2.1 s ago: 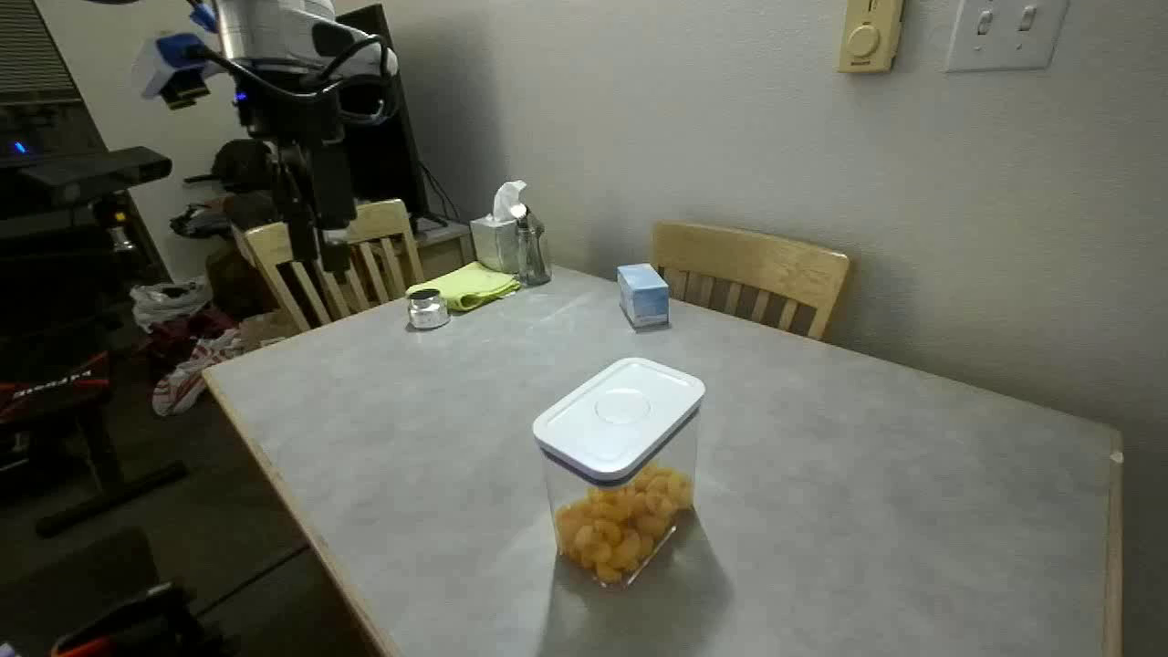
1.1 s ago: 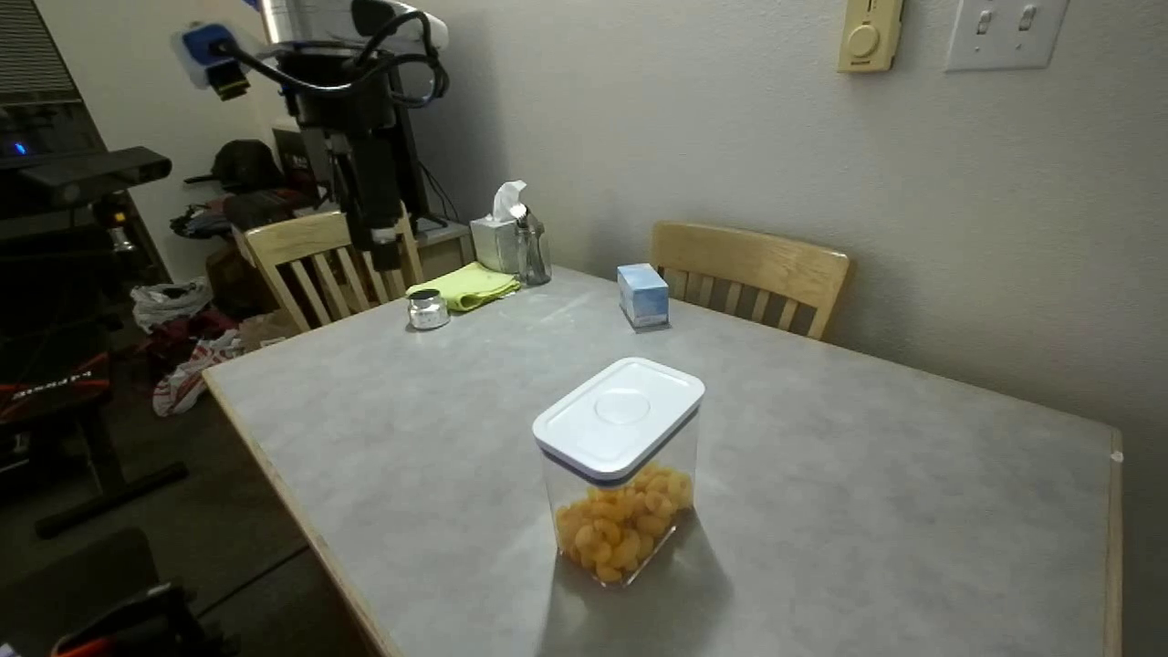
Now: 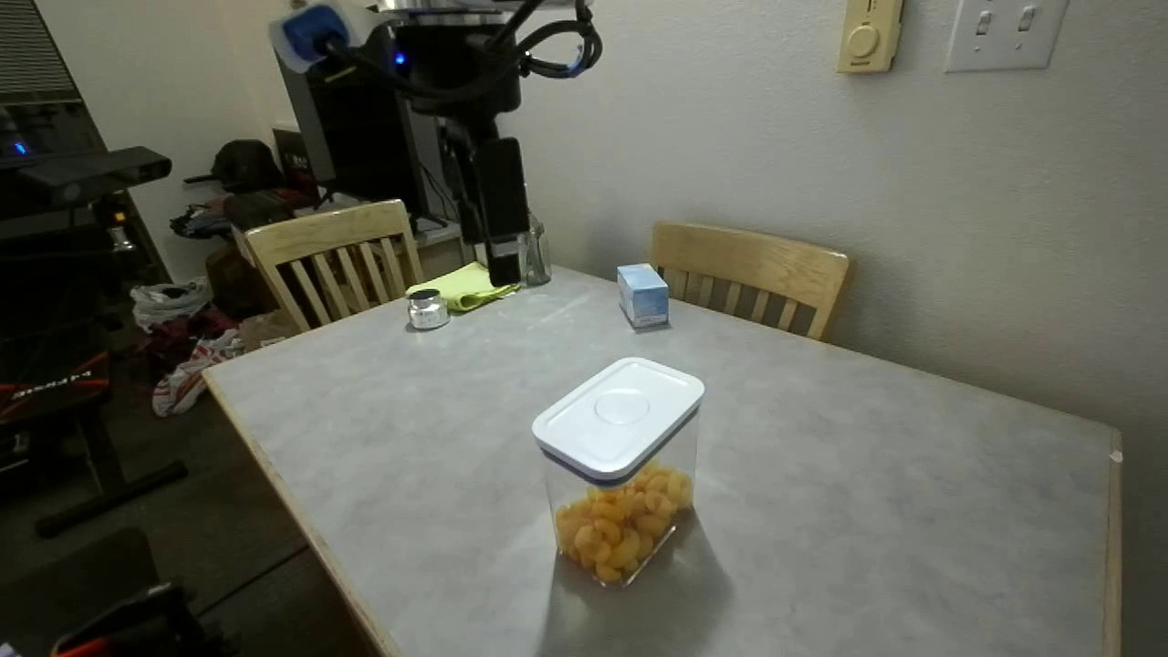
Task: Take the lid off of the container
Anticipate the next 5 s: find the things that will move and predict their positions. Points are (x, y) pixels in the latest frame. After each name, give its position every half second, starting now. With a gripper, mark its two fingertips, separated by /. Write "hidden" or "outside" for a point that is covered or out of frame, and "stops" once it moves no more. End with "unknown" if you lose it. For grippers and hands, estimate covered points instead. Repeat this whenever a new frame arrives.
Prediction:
gripper: (508, 280)/(478, 244) (505, 283)/(470, 247) (529, 298)/(476, 268) (603, 308)/(525, 288) (649, 303)/(566, 288) (669, 310)/(588, 297) (681, 353)/(609, 337) (665, 362)/(634, 354) (641, 366)/(640, 365) (615, 400)/(615, 399) (613, 408)/(613, 408)

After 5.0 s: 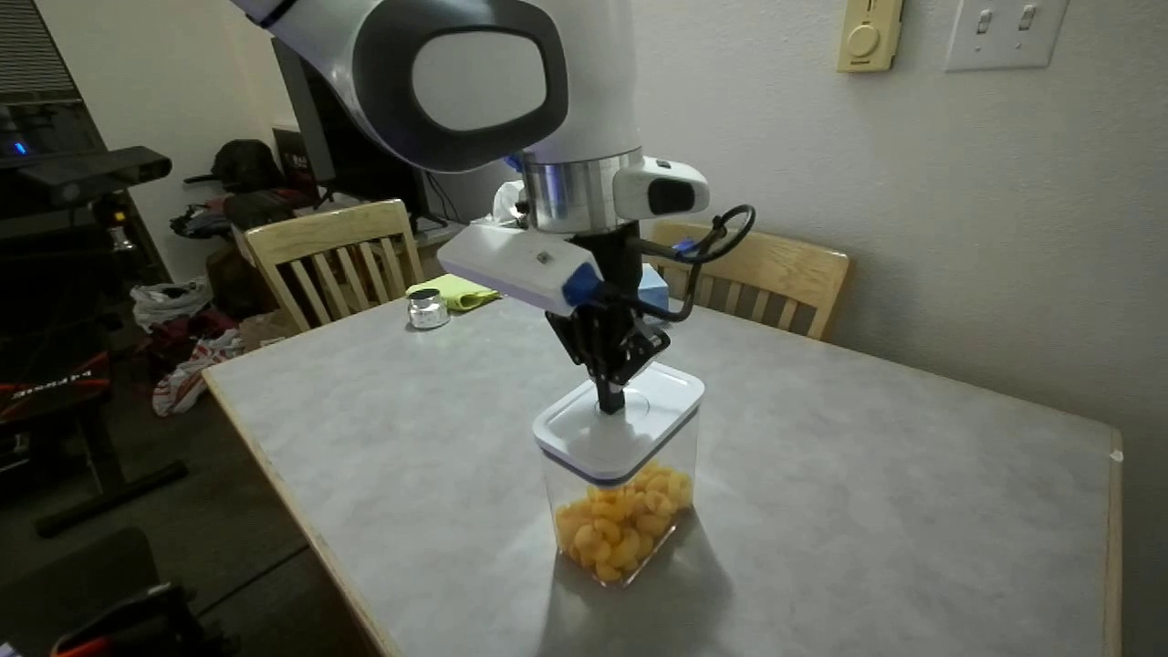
white container lid: (619, 416) (622, 417) (625, 417) (628, 418) (628, 418) (628, 418) (628, 418) (628, 418) (628, 418) (633, 419) (645, 402)
gripper: (613, 408)/(613, 408) (613, 414)/(612, 414) (628, 390)/(627, 390) (635, 339)/(634, 339) (642, 373)/(617, 366) (660, 398)/(593, 376) (666, 409)/(588, 380) (674, 417)/(598, 387) (672, 411)/(615, 389) (671, 406)/(631, 391) (682, 390)/(641, 377)

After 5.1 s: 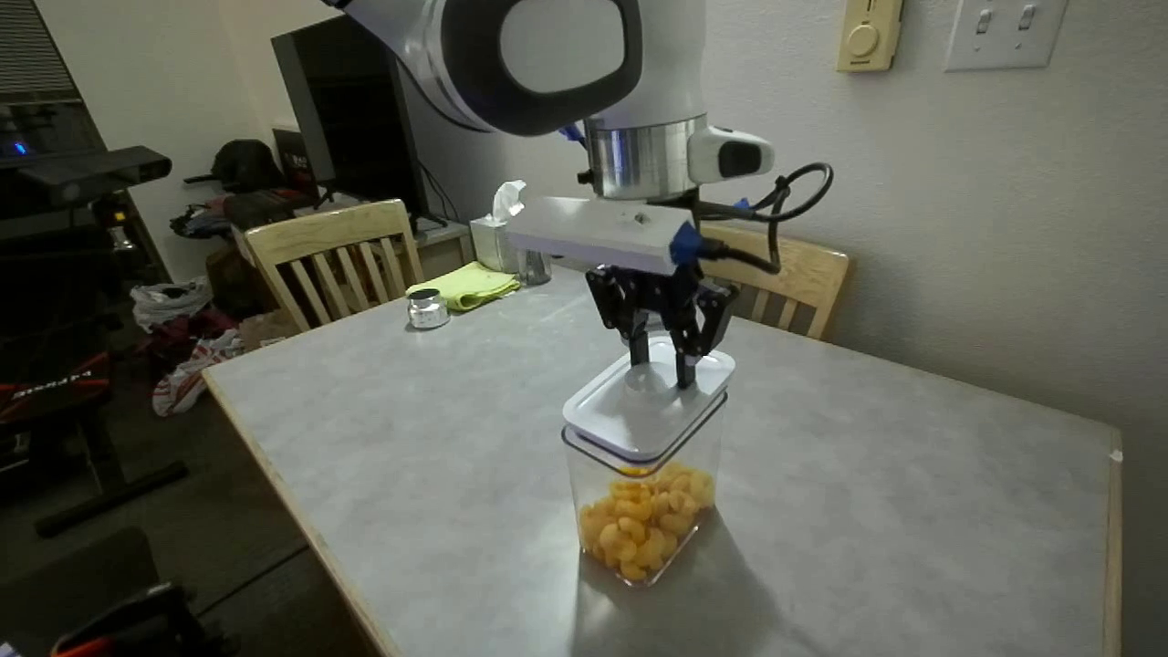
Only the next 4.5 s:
white container lid: (648, 398) (650, 358) (616, 331) (580, 322) (571, 360) (571, 408) (567, 423) stops
gripper: (685, 383)/(644, 371) (692, 337)/(650, 329) (645, 314)/(609, 308) (602, 302)/(571, 296) (598, 347)/(570, 339) (595, 396)/(569, 386) (587, 409)/(561, 399) (604, 390)/(557, 377) (626, 305)/(568, 298) (632, 264)/(570, 260)

